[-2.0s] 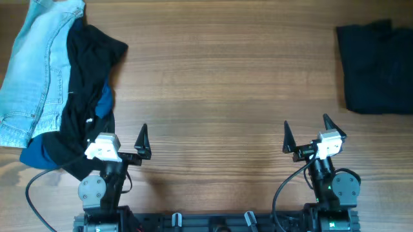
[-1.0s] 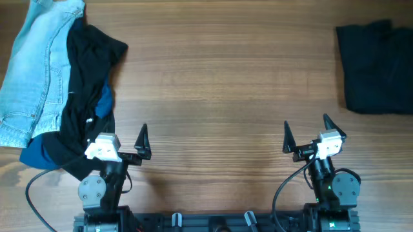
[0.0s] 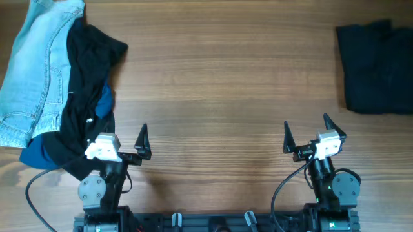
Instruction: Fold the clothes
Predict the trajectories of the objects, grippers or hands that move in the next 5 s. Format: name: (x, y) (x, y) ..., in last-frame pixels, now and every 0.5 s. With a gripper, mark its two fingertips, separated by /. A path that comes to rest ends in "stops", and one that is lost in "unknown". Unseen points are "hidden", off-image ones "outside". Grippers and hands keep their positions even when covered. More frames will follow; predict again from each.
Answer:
light blue denim shorts: (39, 76) (39, 76) (39, 76) (39, 76) (39, 76) (39, 76) (39, 76) (39, 76) (39, 76) (40, 73) (92, 65)
robot's left gripper: (111, 121)/(144, 124) (110, 118)/(141, 120) (103, 118)/(132, 112) (99, 99)/(129, 84) (79, 87)/(110, 71) (5, 113)/(27, 85) (29, 117)/(53, 99) (24, 116)/(49, 102) (28, 116)/(46, 106) (33, 102)/(34, 102) outside
robot's right gripper: (287, 122)/(323, 115) (289, 119)/(326, 109) (290, 87)/(328, 75) (271, 36)/(299, 25) (264, 40)/(289, 32) (262, 45)/(287, 39) (260, 51)/(283, 47) (260, 49)/(283, 46) (260, 46)/(284, 42) (262, 37)/(286, 34) (266, 41)/(281, 40)

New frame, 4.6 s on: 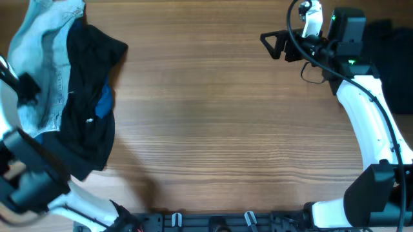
light blue denim shorts: (40, 72) (105, 63) (171, 54) (194, 48) (189, 43) (190, 44) (194, 45) (202, 46) (211, 52) (212, 66) (208, 74)
robot's left gripper: (26, 90)/(26, 90) outside outside outside outside outside outside (185, 1)/(185, 1) (189, 9)/(191, 9) (184, 70)/(185, 70) (177, 87)/(195, 91)
robot's right gripper: (263, 37)/(285, 34) (267, 42)/(282, 40) (284, 56)/(311, 50) (266, 76)/(286, 65) (208, 77)/(232, 61) (187, 70)/(207, 62) (214, 61)/(214, 61) (259, 48)/(259, 48) (302, 37)/(303, 37) (288, 45)/(288, 45) (266, 58)/(266, 58)

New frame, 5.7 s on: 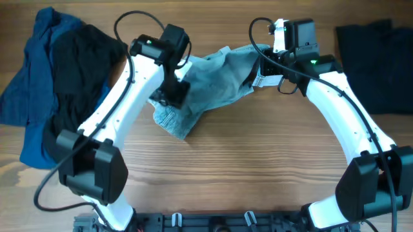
light blue denim shorts: (203, 85) (205, 75) (236, 60) (245, 62) (233, 71) (208, 62) (229, 51) (236, 75) (225, 78) (215, 71) (210, 71)
robot's left gripper: (167, 101)/(179, 105) (161, 75)/(162, 75) (160, 13)/(161, 14) (164, 31)/(165, 32) (180, 25)/(181, 25) (165, 11)/(166, 11) outside (151, 37)/(153, 37) (153, 28)/(155, 28) (167, 22)/(168, 22) (149, 6)/(170, 6)
robot's right gripper: (265, 58)/(265, 58) (281, 40)/(282, 40) (346, 24)/(346, 24) (386, 54)/(386, 54) (324, 37)/(324, 37) (285, 24)/(286, 24) (341, 1)/(342, 1) (383, 52)/(384, 51) (336, 27)/(337, 27) (295, 26)/(295, 26) (276, 11)/(293, 10)

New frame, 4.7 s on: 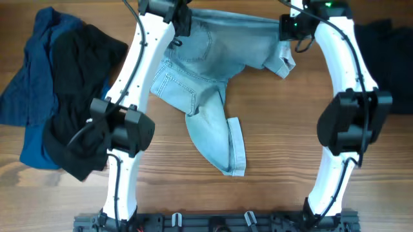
light blue denim shorts: (212, 72) (210, 70) (210, 70) (210, 70) (210, 70) (210, 70) (210, 70) (210, 70) (216, 68) (223, 66) (230, 66)
robot's left gripper: (169, 25)/(169, 25) outside (127, 29)/(161, 30) (128, 54)/(163, 53) (107, 45)/(145, 41) (107, 43)/(146, 39) (110, 44)/(148, 39) (110, 44)/(148, 39) (110, 42)/(148, 38) (110, 40)/(148, 35) (114, 45)/(152, 40)
robot's right gripper: (285, 31)/(285, 31) (275, 6)/(304, 6) (273, 32)/(303, 34) (257, 70)/(285, 72) (228, 108)/(250, 106) (229, 110)/(244, 108) (230, 111)/(241, 110) (233, 111)/(233, 111) (272, 83)/(272, 83) (319, 67)/(320, 67) (310, 55)/(339, 68)

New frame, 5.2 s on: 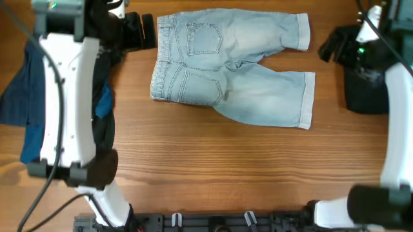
light blue denim shorts: (232, 66) (232, 66) (232, 66) (232, 66) (226, 70) (220, 74) (218, 75) (218, 75) (218, 75) (218, 75) (215, 78)
robot's left gripper: (118, 47)/(156, 40) (139, 90)/(173, 84) (153, 104)/(181, 101) (143, 95)/(168, 95) (160, 102)/(161, 102) (147, 92)/(148, 92) (147, 92)/(148, 92) (147, 90)/(147, 90) (145, 89)/(146, 89) (145, 89)/(145, 89) (144, 99)/(144, 99)
robot's right gripper: (321, 53)/(354, 67) (314, 81)/(347, 96) (292, 94)/(320, 104) (288, 99)/(314, 107) (288, 98)/(314, 106) (286, 109)/(313, 119) (288, 124)/(311, 135) (291, 129)/(306, 137) (292, 130)/(301, 135) (296, 132)/(296, 132) (310, 100)/(310, 100)

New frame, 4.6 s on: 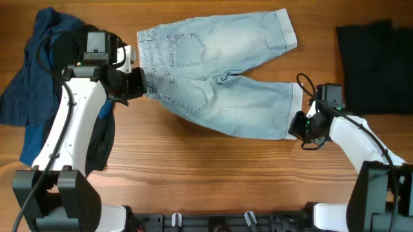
light blue denim shorts: (217, 75) (214, 79) (217, 86) (219, 91) (219, 91) (219, 91) (219, 91) (218, 90) (217, 89) (218, 90) (216, 96)
robot's left gripper: (144, 89)/(145, 89) (142, 104)/(143, 104) (149, 118)/(149, 118) (143, 108)/(143, 108) (145, 100)/(146, 100) (147, 100)/(147, 100) (148, 97)/(149, 97) (149, 98)/(149, 98) (146, 105)/(147, 105) (148, 110)/(148, 110) (160, 131)/(160, 131)
robot's right gripper: (295, 132)/(295, 132) (314, 99)/(315, 99) (333, 95)/(333, 95) (312, 112)/(318, 116) (294, 150)/(300, 156) (289, 149)/(297, 162) (288, 148)/(297, 161) (288, 150)/(289, 151) (286, 139)/(287, 140) (293, 118)/(294, 119) (299, 114)/(300, 115)

